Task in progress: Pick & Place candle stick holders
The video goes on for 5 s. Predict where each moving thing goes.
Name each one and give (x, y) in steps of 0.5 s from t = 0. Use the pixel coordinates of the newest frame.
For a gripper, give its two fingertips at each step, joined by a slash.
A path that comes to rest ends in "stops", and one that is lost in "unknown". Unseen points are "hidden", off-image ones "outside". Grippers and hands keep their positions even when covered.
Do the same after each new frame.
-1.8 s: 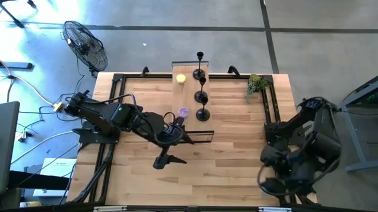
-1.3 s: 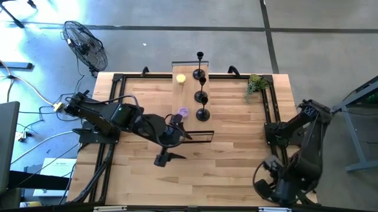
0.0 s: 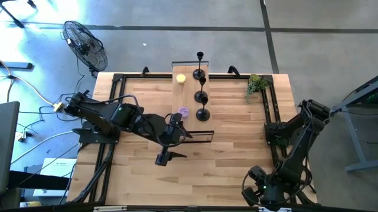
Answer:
robot's left gripper: (192, 138)/(187, 156) (192, 137)/(187, 156) (191, 137)/(185, 155) (190, 137)/(184, 154) (195, 147)/(188, 165) (207, 143)/(203, 162) (207, 154)/(204, 172) (208, 149)/(206, 168) (208, 147)/(206, 167) stops
robot's right gripper: (247, 199)/(260, 191) (244, 198)/(258, 192) (245, 199)/(260, 195) (249, 202)/(261, 194) (262, 197)/(264, 180) (277, 200)/(270, 183) (273, 200)/(262, 184) (274, 197)/(262, 183) (275, 197)/(264, 182) (275, 199)/(264, 184) (276, 201)/(265, 187)

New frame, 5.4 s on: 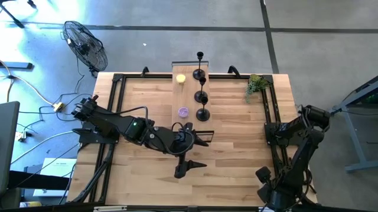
robot's left gripper: (208, 146)/(207, 165) (208, 147)/(207, 166) (208, 147)/(207, 166) (209, 147)/(207, 166) (210, 148)/(208, 167) (209, 150)/(208, 169) (209, 156)/(205, 174) (206, 150)/(204, 168) (216, 144)/(217, 161) (218, 143)/(219, 159) (221, 145)/(223, 162)
robot's right gripper: (275, 200)/(264, 186) (275, 201)/(264, 186) (273, 200)/(264, 186) (271, 198)/(265, 188) (270, 198)/(265, 189) (265, 190)/(261, 180) (248, 177)/(247, 166) (228, 162)/(228, 150) (225, 160)/(224, 148) stops

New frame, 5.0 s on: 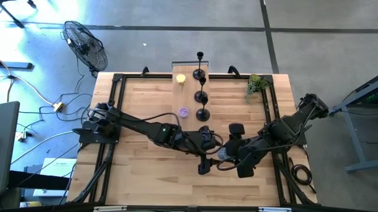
blue candle in glass cup: (224, 154) (223, 154) (222, 153) (221, 152) (220, 151) (219, 150) (219, 150) (219, 149) (221, 147) (222, 146) (213, 125)
robot's left gripper: (221, 145)/(223, 162) (223, 146)/(224, 162) (223, 145)/(224, 162) (224, 146)/(224, 160) (223, 149)/(223, 162) (225, 150)/(225, 161) (225, 149)/(225, 158) (226, 149)/(226, 158) (227, 148)/(227, 157) (228, 149)/(227, 158) (222, 123)/(224, 133)
robot's right gripper: (226, 160)/(223, 148) (225, 160)/(223, 148) (224, 160)/(222, 148) (224, 159)/(221, 147) (222, 158)/(220, 146) (219, 154)/(217, 142) (221, 156)/(218, 144) (221, 156)/(218, 143) (223, 155)/(220, 141) (227, 151)/(224, 137) (268, 155)/(256, 140)

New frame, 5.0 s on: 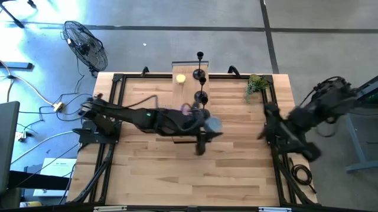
blue candle in glass cup: (213, 125) (179, 107) (156, 91) (136, 76) (116, 61) (116, 71) (123, 83) (139, 82) (155, 82) (170, 85) (178, 89)
robot's left gripper: (222, 123)/(224, 133) (191, 98)/(196, 109) (165, 85)/(172, 93) (153, 64)/(160, 72) (127, 55)/(133, 62) (114, 64)/(119, 71) (135, 80)/(139, 87) (149, 83)/(152, 90) (166, 79)/(167, 85) (180, 84)/(180, 90) (187, 89)/(187, 95)
robot's right gripper: (268, 155)/(256, 140) (306, 175)/(287, 161) (326, 187)/(305, 174) (309, 176)/(293, 161) (287, 148)/(278, 130) (281, 137)/(276, 119) (281, 127)/(277, 109) (281, 120)/(278, 102) (281, 125)/(277, 108) (281, 116)/(278, 99) (280, 116)/(278, 99)

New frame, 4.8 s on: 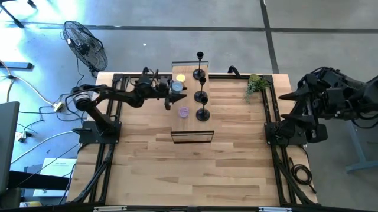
blue candle in glass cup: (177, 88) (180, 91) (179, 91) (178, 91) (178, 91) (178, 92) (178, 94) (178, 95) stops
robot's left gripper: (187, 88)/(187, 94) (189, 93)/(189, 98) (189, 94)/(189, 100) (189, 94)/(189, 100) (186, 93)/(186, 98) (186, 94)/(186, 100) (186, 94)/(185, 101) (186, 92)/(186, 99) (186, 88)/(186, 96) (175, 70)/(174, 78) (153, 67)/(151, 76)
robot's right gripper: (280, 116)/(278, 99) (281, 114)/(279, 97) (279, 112)/(277, 95) (278, 112)/(276, 95) (278, 110)/(276, 94) (274, 108)/(273, 92) (272, 108)/(271, 92) (271, 108)/(269, 91) (271, 108)/(269, 92) (270, 111)/(268, 95) (271, 80)/(279, 67)

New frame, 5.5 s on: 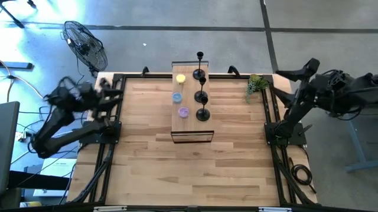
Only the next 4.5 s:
robot's left gripper: (127, 90)/(126, 97) (128, 100)/(128, 100) (143, 102)/(143, 102) (149, 108)/(149, 108) (151, 112)/(151, 112) (151, 113)/(151, 113) (151, 112)/(151, 112) (151, 112)/(151, 112) (151, 118)/(151, 118) (151, 120)/(151, 120)
robot's right gripper: (268, 87)/(274, 73) (275, 78)/(276, 75) (282, 76)/(282, 75) (263, 103)/(263, 103) (256, 119)/(256, 119) (247, 132)/(247, 132) (242, 130)/(242, 130) (239, 123)/(239, 123) stops

